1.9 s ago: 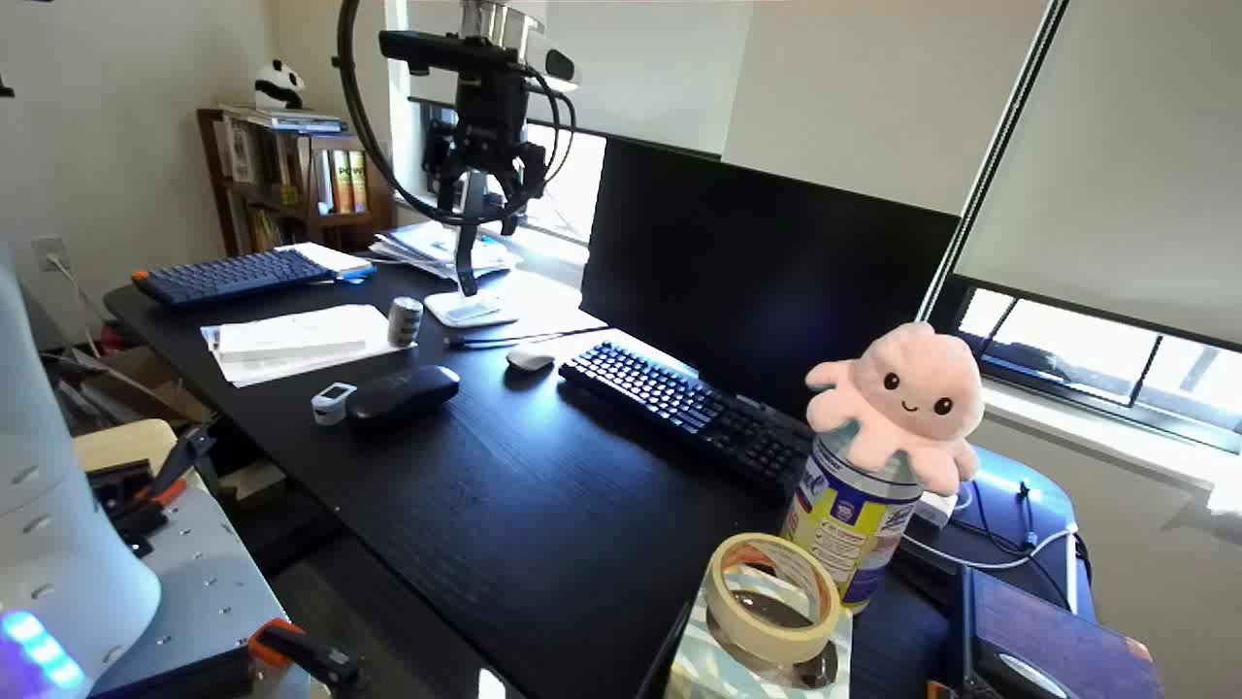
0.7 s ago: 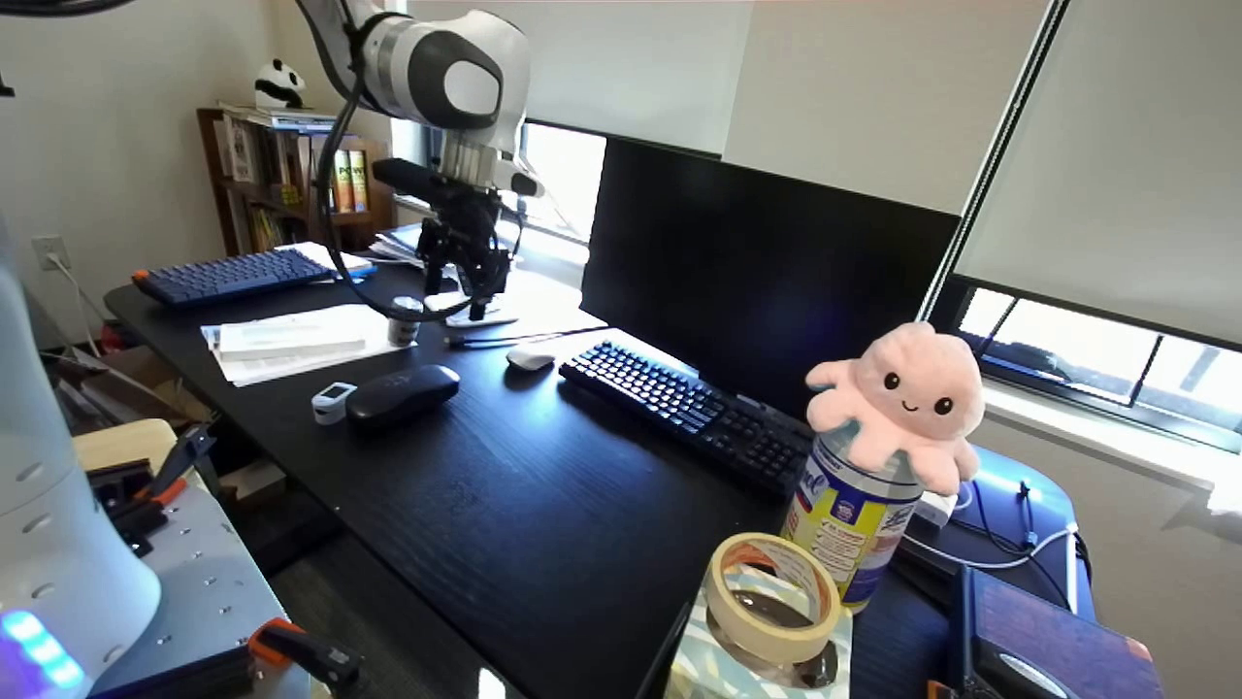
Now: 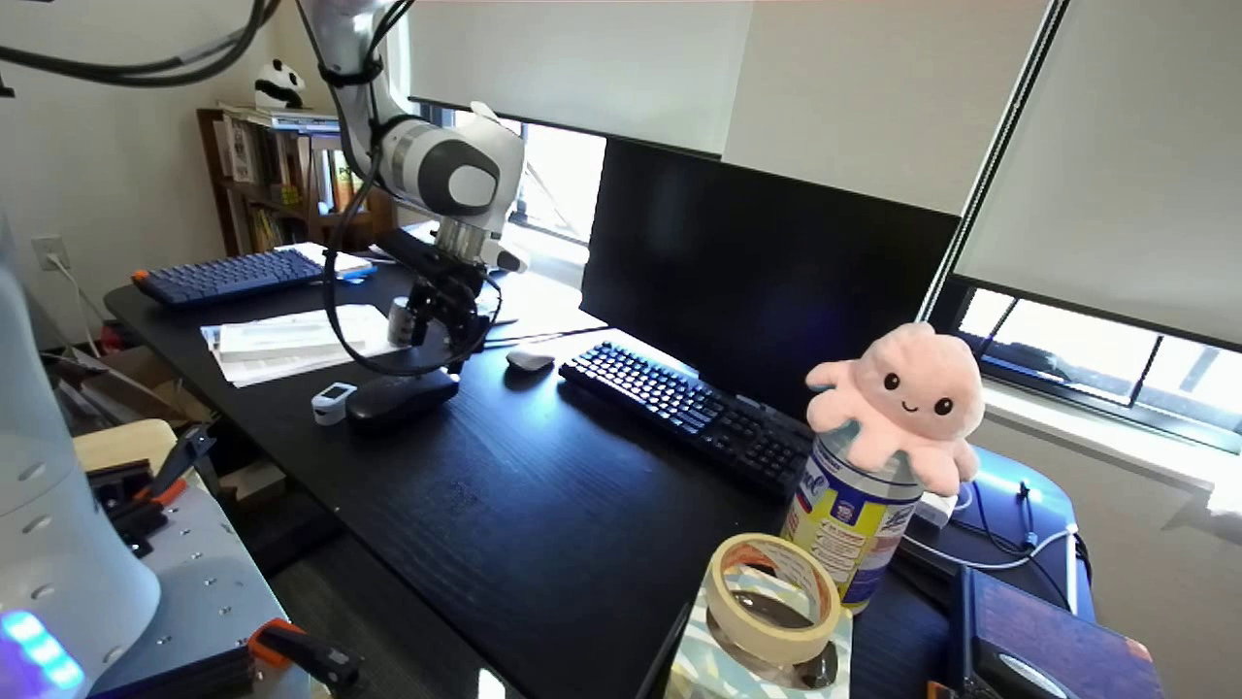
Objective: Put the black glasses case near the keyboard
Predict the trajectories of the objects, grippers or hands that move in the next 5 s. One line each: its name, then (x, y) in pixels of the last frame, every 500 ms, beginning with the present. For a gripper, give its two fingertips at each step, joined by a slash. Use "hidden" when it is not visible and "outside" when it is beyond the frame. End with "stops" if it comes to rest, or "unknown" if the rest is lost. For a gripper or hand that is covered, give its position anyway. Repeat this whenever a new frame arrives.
black glasses case: (402, 394) (402, 394) (402, 394) (402, 394) (405, 394) (435, 387) (510, 365) (586, 342) (621, 338) (612, 358) (606, 379)
gripper: (452, 372)/(418, 347) (431, 384)/(400, 356) (434, 390)/(404, 362) (430, 399)/(402, 370) (419, 412)/(397, 388) (439, 404)/(419, 380) (505, 371)/(485, 345) (619, 345)/(578, 319) (664, 360)/(623, 325) (628, 373)/(607, 333) (620, 399)/(608, 359)

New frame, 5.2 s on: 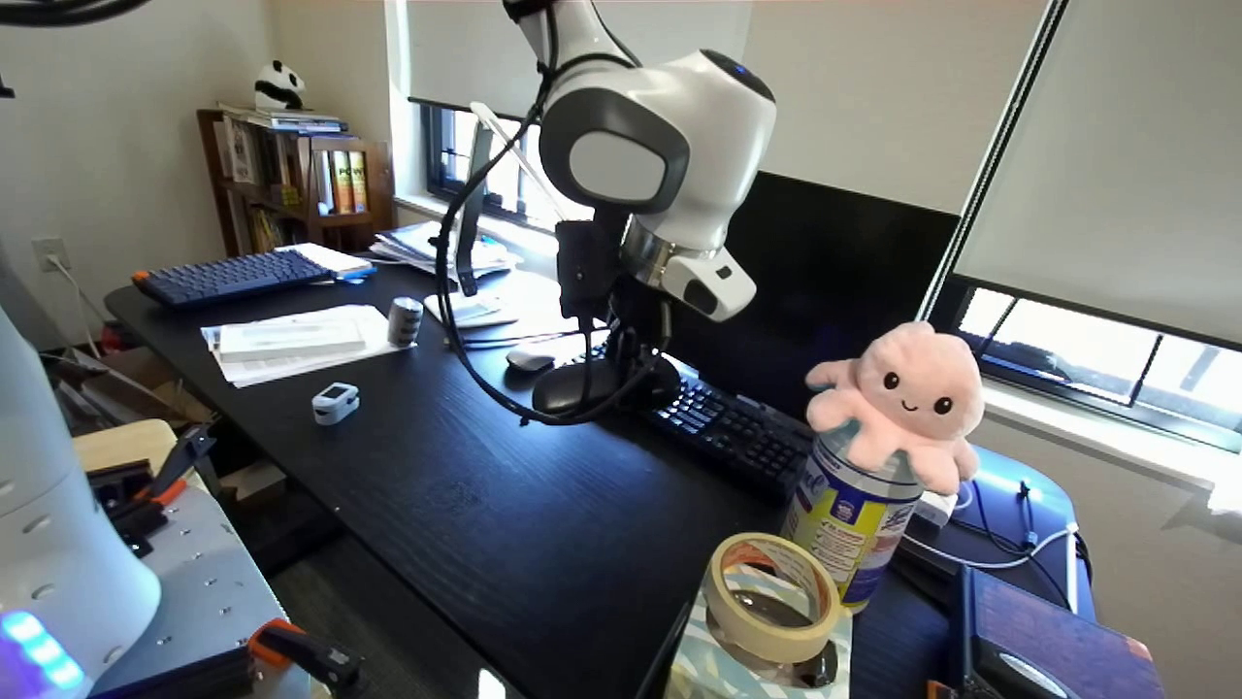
black glasses case: (605, 386) (649, 459) (652, 466) (676, 461) stops
gripper: (614, 413)/(608, 372) (651, 490)/(657, 446) (643, 492)/(661, 454) (663, 480)/(695, 456) (663, 470)/(695, 449) (662, 472)/(696, 452) (658, 478)/(697, 460) (666, 487)/(713, 460) (682, 468)/(728, 435) (621, 430)/(665, 392) (516, 403)/(547, 363)

